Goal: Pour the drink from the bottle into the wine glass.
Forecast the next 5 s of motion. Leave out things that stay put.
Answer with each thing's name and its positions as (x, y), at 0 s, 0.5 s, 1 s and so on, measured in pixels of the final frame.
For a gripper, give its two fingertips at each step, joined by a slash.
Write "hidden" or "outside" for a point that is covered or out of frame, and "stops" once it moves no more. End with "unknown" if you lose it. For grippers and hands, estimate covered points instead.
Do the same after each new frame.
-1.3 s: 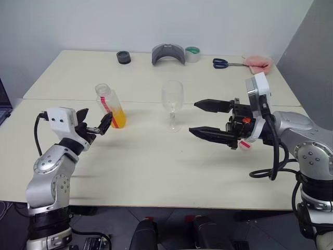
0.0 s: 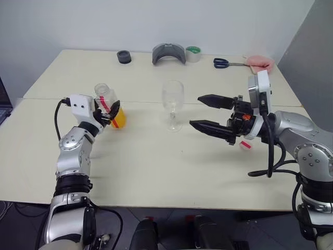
clear plastic bottle with red tape: (111, 106) (114, 95) (127, 82) (144, 73) (146, 74) (147, 74) (149, 70) (150, 66) (151, 63) (152, 61) (152, 59)
left gripper: (97, 98)/(119, 101) (104, 88)/(123, 90) (119, 73)/(137, 78) (141, 62)/(156, 75) (152, 62)/(159, 79) (160, 62)/(159, 79) (163, 61)/(159, 77) (163, 59)/(158, 75) (164, 57)/(158, 73) (165, 55)/(158, 71) (166, 54)/(158, 70)
right gripper: (198, 98)/(189, 122) (202, 91)/(191, 114) (205, 84)/(190, 105) (207, 81)/(189, 100) stops

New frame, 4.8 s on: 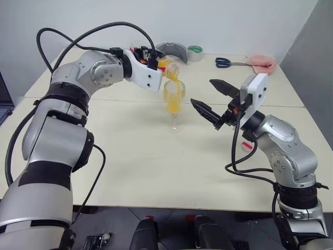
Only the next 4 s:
clear plastic bottle with red tape: (152, 60) (152, 58) (151, 57) (149, 54) (149, 55) (149, 57) (124, 57) (120, 85) (126, 102)
left gripper: (166, 55)/(158, 70) (166, 54)/(158, 69) (165, 52)/(157, 68) (162, 49)/(153, 65) (160, 47)/(157, 64) (157, 45)/(161, 63) (119, 49)/(136, 55) (109, 77)/(128, 78) (114, 93)/(132, 95)
right gripper: (209, 80)/(190, 99) (209, 82)/(190, 101) (211, 83)/(193, 101) (216, 86)/(197, 103) (215, 86)/(196, 103) (212, 86)/(194, 103) (208, 93)/(193, 115) (206, 104)/(194, 127) (206, 104)/(194, 126)

